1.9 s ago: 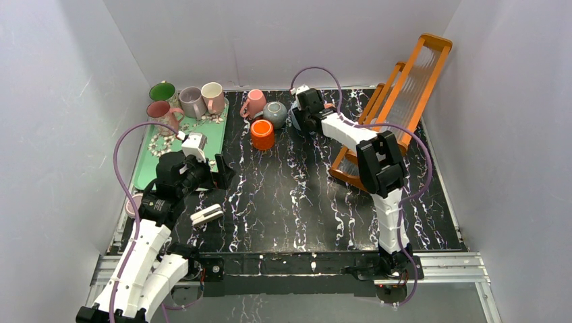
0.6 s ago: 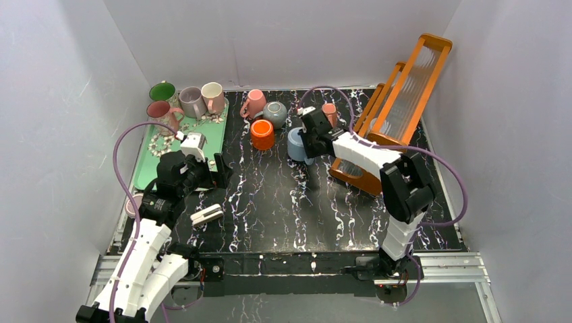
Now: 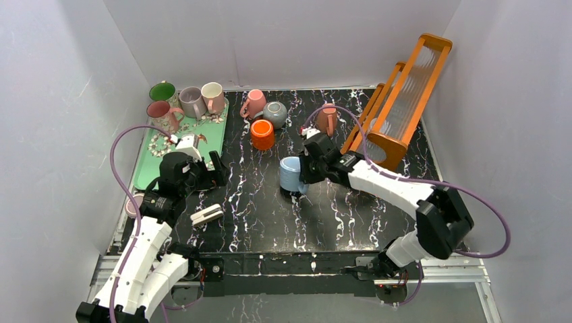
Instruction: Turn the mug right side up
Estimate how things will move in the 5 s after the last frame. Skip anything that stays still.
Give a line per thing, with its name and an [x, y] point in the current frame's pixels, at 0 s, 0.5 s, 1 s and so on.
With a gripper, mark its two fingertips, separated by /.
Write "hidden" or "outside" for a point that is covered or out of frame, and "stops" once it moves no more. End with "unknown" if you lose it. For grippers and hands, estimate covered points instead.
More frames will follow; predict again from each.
light blue mug: [291, 174] [278, 174] [267, 151] [256, 134] [243, 127] [234, 126] [237, 127] [240, 135] [226, 143] [203, 144] hidden
robot's left gripper: [207, 173]/[230, 172] [223, 169]/[239, 166] [241, 165]/[248, 159] [245, 160]/[246, 152] [246, 155]/[246, 147] [245, 149]/[245, 145] [246, 147]/[246, 145] [243, 153]/[244, 152] [230, 160]/[232, 160] [201, 159]/[204, 158] [196, 151]/[199, 151]
robot's right gripper: [300, 178]/[305, 177] [287, 175]/[291, 175] [281, 153]/[283, 154] [269, 143]/[271, 144] [259, 135]/[260, 137] [247, 138]/[247, 140] [247, 138]/[248, 140] [251, 155]/[256, 160] [261, 161]/[270, 162] [276, 173]/[287, 168] [282, 179]/[294, 171]

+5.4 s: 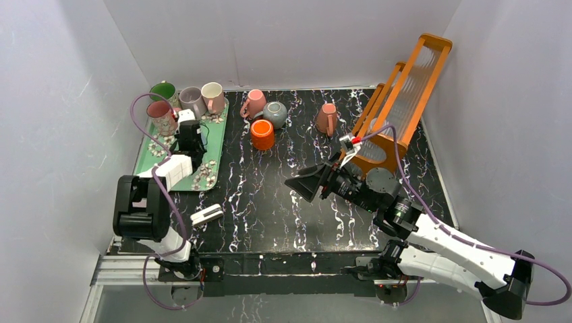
robot's left gripper: [191, 147]/[194, 147] [192, 139]/[194, 138] [189, 137]/[198, 134] [181, 123]/[206, 117] [228, 149]/[248, 152] [224, 167]/[244, 171] [220, 165]/[241, 170] stops
robot's right gripper: [286, 179]/[299, 171] [282, 181]/[297, 175] [284, 181]/[300, 176] [291, 173]/[311, 169] [287, 154]/[311, 148] [284, 138]/[311, 128] [308, 123]/[331, 116] [321, 124]/[333, 121] [323, 127]/[336, 124] [322, 126]/[335, 123] [325, 127]/[330, 125]

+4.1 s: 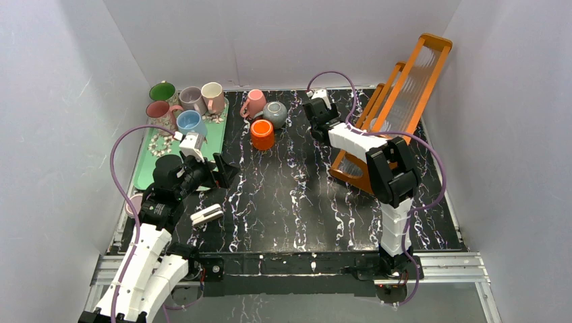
salmon mug with flower print: hidden hidden hidden [307, 137] hidden hidden [295, 153] [294, 155] [278, 142] [262, 133] [249, 130]
robot's left gripper: [218, 164]/[239, 170] [218, 164]/[239, 170] [218, 166]/[240, 170] [217, 166]/[239, 171] [216, 167]/[238, 171] [215, 166]/[237, 171] [215, 167]/[237, 171] [212, 169]/[235, 170] [230, 165]/[245, 165] [245, 157]/[250, 157] [245, 150]/[246, 150]
robot's right gripper: [324, 128]/[337, 124] [322, 126]/[335, 123] [324, 127]/[329, 126] [313, 142]/[317, 141] [294, 166]/[305, 162] [292, 159]/[305, 155] [294, 155]/[302, 152] [297, 159]/[301, 158] [283, 150]/[287, 149] [267, 144]/[269, 144] [254, 141]/[255, 141]

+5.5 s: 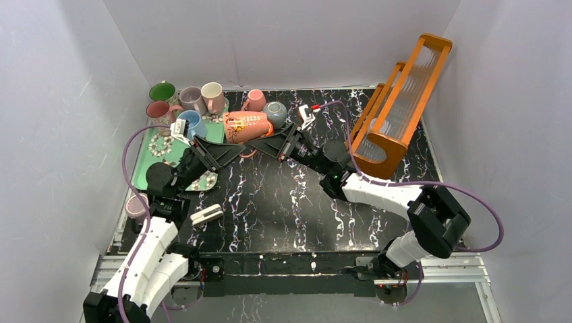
salmon mug with flower print: [247, 128] [247, 127] [250, 133] [237, 135] [225, 129] [214, 122] stops
robot's left gripper: [246, 148]/[246, 148] [247, 147]/[247, 147] [247, 150]/[248, 150] [236, 151]/[237, 151] [220, 134]/[222, 134] [213, 131]/[215, 131] [211, 127]/[213, 126] [212, 128]/[214, 127] [208, 129]/[217, 128] [196, 127]/[213, 124] [188, 151]/[210, 143]
robot's right gripper: [250, 142]/[250, 142] [249, 141]/[249, 142] [253, 152]/[258, 152] [266, 160]/[283, 156] [285, 165]/[309, 157] [293, 167]/[317, 157] [292, 168]/[316, 157] [292, 168]/[316, 157] [292, 167]/[316, 157] [292, 170]/[316, 160] [287, 167]/[311, 160]

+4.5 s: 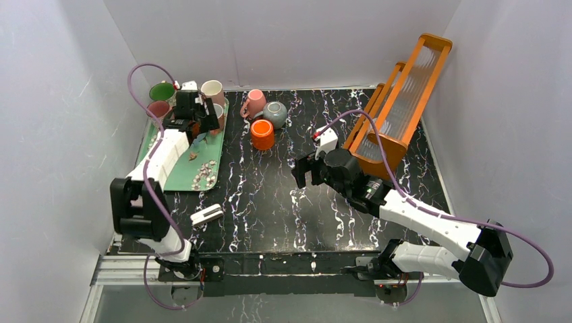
lilac mug with dark handle: hidden hidden hidden hidden hidden [147, 210] [149, 206] [152, 202] [158, 201] stops
robot's left gripper: [195, 128]/[213, 124] [187, 152]/[209, 143] [160, 177]/[181, 157] [142, 206]/[152, 180] [131, 217]/[126, 190] [130, 236]/[117, 215] [141, 238]/[128, 222] [148, 231]/[142, 224] [156, 229]/[147, 220] [152, 220]/[148, 216] [151, 219]/[150, 218]
robot's right gripper: [292, 170]/[316, 160] [287, 168]/[311, 160] [284, 171]/[307, 163] [283, 173]/[305, 164] [281, 175]/[303, 165] [281, 176]/[303, 166] [280, 177]/[301, 167] [276, 176]/[297, 166] stops

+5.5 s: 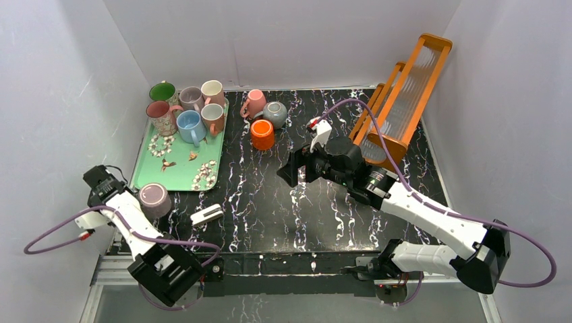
lilac mug with dark handle: [155, 200] [160, 177] [174, 160] [194, 145] [226, 157] [253, 168] [265, 172] [276, 176] [278, 180] [278, 183] [277, 187]
robot's left gripper: [137, 205]/[136, 204] [136, 164]/[136, 162] [156, 139]/[157, 138] [192, 131]/[193, 131] [240, 149]/[241, 150] [252, 160]/[252, 162] [256, 162]/[257, 164] [254, 158]/[259, 170] [260, 167]/[265, 183] [270, 176]/[272, 190] [272, 181]/[272, 182]
robot's right gripper: [278, 171]/[299, 161] [279, 171]/[300, 161] [279, 171]/[300, 161] [271, 172]/[291, 162] [265, 163]/[272, 155] [265, 171]/[270, 159] [266, 180]/[266, 180] [279, 181]/[279, 180] [284, 192]/[284, 192] stops

